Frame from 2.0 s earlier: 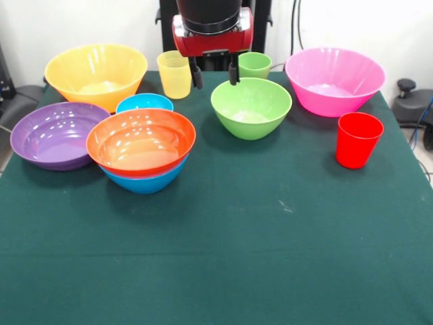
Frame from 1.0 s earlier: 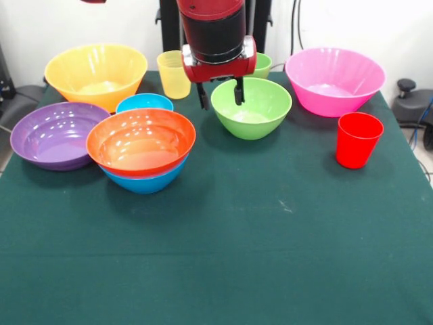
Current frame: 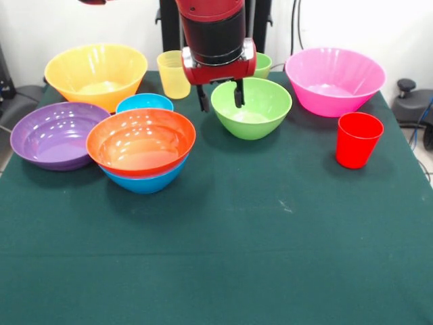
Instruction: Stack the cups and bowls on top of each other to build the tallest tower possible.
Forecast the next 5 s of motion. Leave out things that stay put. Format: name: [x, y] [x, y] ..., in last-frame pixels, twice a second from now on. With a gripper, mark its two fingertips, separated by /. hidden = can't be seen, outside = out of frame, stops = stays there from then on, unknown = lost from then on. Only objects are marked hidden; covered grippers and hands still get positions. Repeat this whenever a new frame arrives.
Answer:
gripper: [239, 107]/[214, 111] [242, 123]/[218, 127] [238, 132]/[214, 136] [232, 133]/[209, 137] [233, 131]/[209, 134] [237, 125]/[214, 128] [239, 125]/[216, 128] [240, 131]/[217, 133] [235, 117]/[210, 119] [221, 93]/[196, 94] [221, 87]/[196, 88]

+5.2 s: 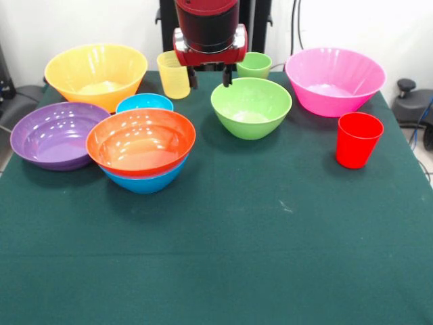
green bowl: [251, 108] [251, 108] [251, 108] [251, 108] [251, 108] [251, 108] [250, 107] [244, 105] [233, 102] stops
gripper: [226, 87]/[202, 88] [232, 87]/[209, 89] [233, 87]/[210, 90] [236, 96]/[214, 99] [235, 107]/[213, 110] [233, 111]/[212, 114] [229, 119]/[209, 122] [222, 125]/[202, 128] stops

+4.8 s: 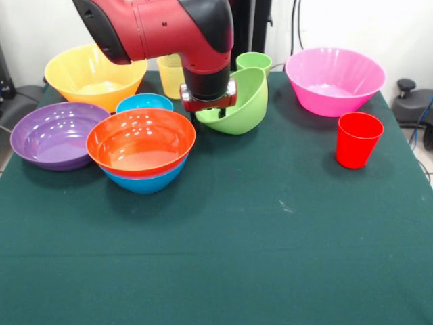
green bowl: [234, 102] [234, 102] [235, 103] [239, 104] [248, 106] [246, 104] [240, 85] [230, 75] [217, 84] [202, 84] [193, 81]
gripper: [221, 126]/[203, 129] [221, 126]/[202, 128] [221, 126]/[202, 128] [221, 115]/[206, 117] [216, 109]/[215, 109] [215, 102]/[215, 102] [207, 76]/[207, 76] [195, 68]/[195, 68] [179, 80]/[179, 80] [162, 80]/[162, 80] [155, 78]/[155, 78]

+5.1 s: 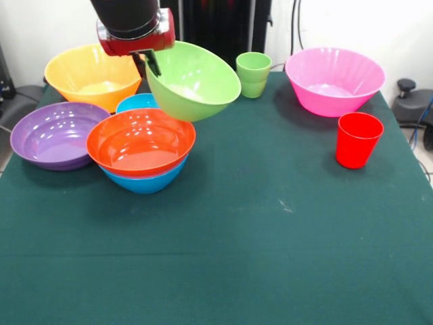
green bowl: [191, 81] [180, 80] [159, 78] [155, 83] [155, 84] [151, 93] [137, 132] stops
gripper: [154, 78]/[154, 78] [142, 78]/[142, 78] [119, 78]/[119, 78] [115, 85]/[115, 85] [116, 85]/[116, 85] [116, 85]/[116, 85] [128, 81]/[102, 87] [127, 81]/[101, 87] [110, 85]/[84, 90] [82, 96]/[57, 103] [82, 104]/[58, 113]

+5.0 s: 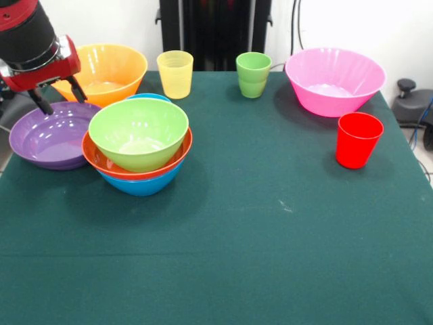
gripper: [82, 104]/[58, 112] [75, 106]/[50, 115] [55, 96]/[31, 105] [45, 97]/[21, 107] [40, 116]/[14, 124] [33, 141]/[6, 148] [40, 143]/[14, 150] [43, 147]/[18, 154] [44, 163]/[19, 169] [44, 166]/[19, 173] [32, 165]/[24, 167]

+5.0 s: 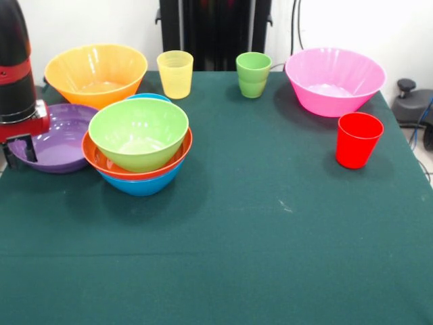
shallow purple bowl: [57, 138] [56, 136] [57, 133] [34, 120] [9, 103] [9, 75] [26, 46] [49, 26] [65, 12] [80, 4] [89, 3]
gripper: [32, 165]/[24, 167] [31, 161]/[23, 162] [27, 151]/[22, 152] outside outside outside outside outside outside outside outside

